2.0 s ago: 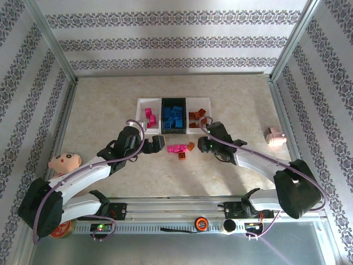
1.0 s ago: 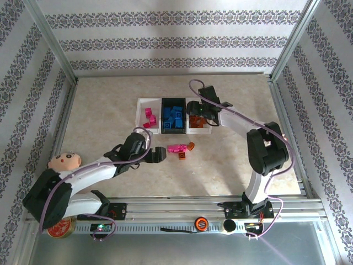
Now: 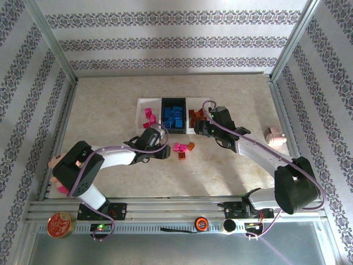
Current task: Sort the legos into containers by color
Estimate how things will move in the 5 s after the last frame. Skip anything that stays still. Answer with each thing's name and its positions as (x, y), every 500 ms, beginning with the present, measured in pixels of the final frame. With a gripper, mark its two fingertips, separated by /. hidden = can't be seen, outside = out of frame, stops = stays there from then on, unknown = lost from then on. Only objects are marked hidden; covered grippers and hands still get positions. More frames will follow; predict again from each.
pink lego brick: hidden (164, 149) hidden hidden hidden hidden (156, 114) stops
robot's left gripper: (159, 150)/(168, 151) (152, 145)/(165, 147) (155, 148)/(168, 151) (157, 147)/(166, 148) (158, 145)/(163, 146) (145, 120)/(150, 120) (140, 116)/(153, 114) (135, 119)/(152, 116) (134, 143)/(149, 139) stops
robot's right gripper: (198, 126)/(210, 127) (198, 128)/(210, 129) (198, 129)/(210, 130) (199, 132)/(211, 133) (200, 133)/(212, 134) (201, 135)/(214, 136) (200, 137)/(213, 138) (193, 143)/(206, 143) (188, 147)/(201, 148) (189, 144)/(198, 146) (198, 143)/(201, 144)

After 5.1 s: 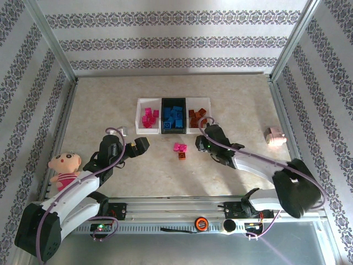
pink lego brick: (176, 147) (176, 147) (176, 147) hidden hidden hidden hidden hidden hidden (150, 120) (150, 120)
robot's left gripper: (134, 144)/(148, 141) (135, 144)/(148, 141) (137, 146)/(150, 143) (171, 141)/(182, 143) (169, 146)/(178, 147) (169, 146)/(174, 147) (154, 124)/(158, 124) (148, 111)/(156, 110) (145, 115)/(158, 112) (136, 135)/(150, 132) (134, 139)/(149, 135)
robot's right gripper: (198, 140)/(202, 141) (196, 112)/(199, 112) (189, 107)/(200, 108) (196, 128)/(208, 130) (199, 129)/(211, 130) (199, 129)/(211, 131) (200, 132)/(211, 134) (199, 135)/(211, 137) (186, 148)/(198, 148) (179, 147)/(190, 146) (181, 147)/(186, 146)

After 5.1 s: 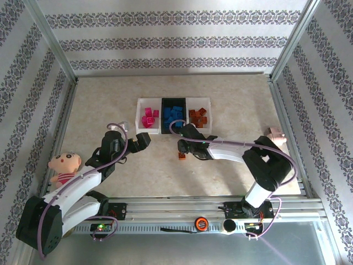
orange-brown lego brick: (182, 156) (182, 156) (182, 156) (182, 156) (182, 156) (182, 156) hidden hidden hidden (192, 115) (192, 115)
robot's left gripper: (134, 140)/(149, 136) (131, 140)/(145, 136) (128, 142)/(143, 138) (127, 143)/(142, 139) (128, 142)/(143, 139) (129, 142)/(144, 139) (129, 143)/(144, 139) (130, 144)/(145, 140) (130, 143)/(145, 139) (128, 133)/(144, 129) (99, 114)/(118, 110)
robot's right gripper: (181, 145)/(186, 145) (159, 121)/(163, 120) (141, 113)/(145, 112) (136, 114)/(145, 113) (157, 124)/(169, 122) (176, 154)/(189, 151) (179, 156)/(184, 155) (195, 123)/(201, 123) (195, 110)/(207, 111) (199, 118)/(218, 120) (206, 119)/(225, 121)

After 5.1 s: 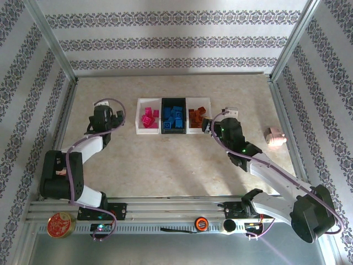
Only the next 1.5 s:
robot's left gripper: (99, 117)/(118, 114) (105, 127)/(123, 126) (102, 124)/(121, 123) (102, 124)/(121, 123)
robot's right gripper: (207, 119)/(227, 121) (219, 117)/(238, 123) (235, 118)/(256, 123) (230, 122)/(249, 124)

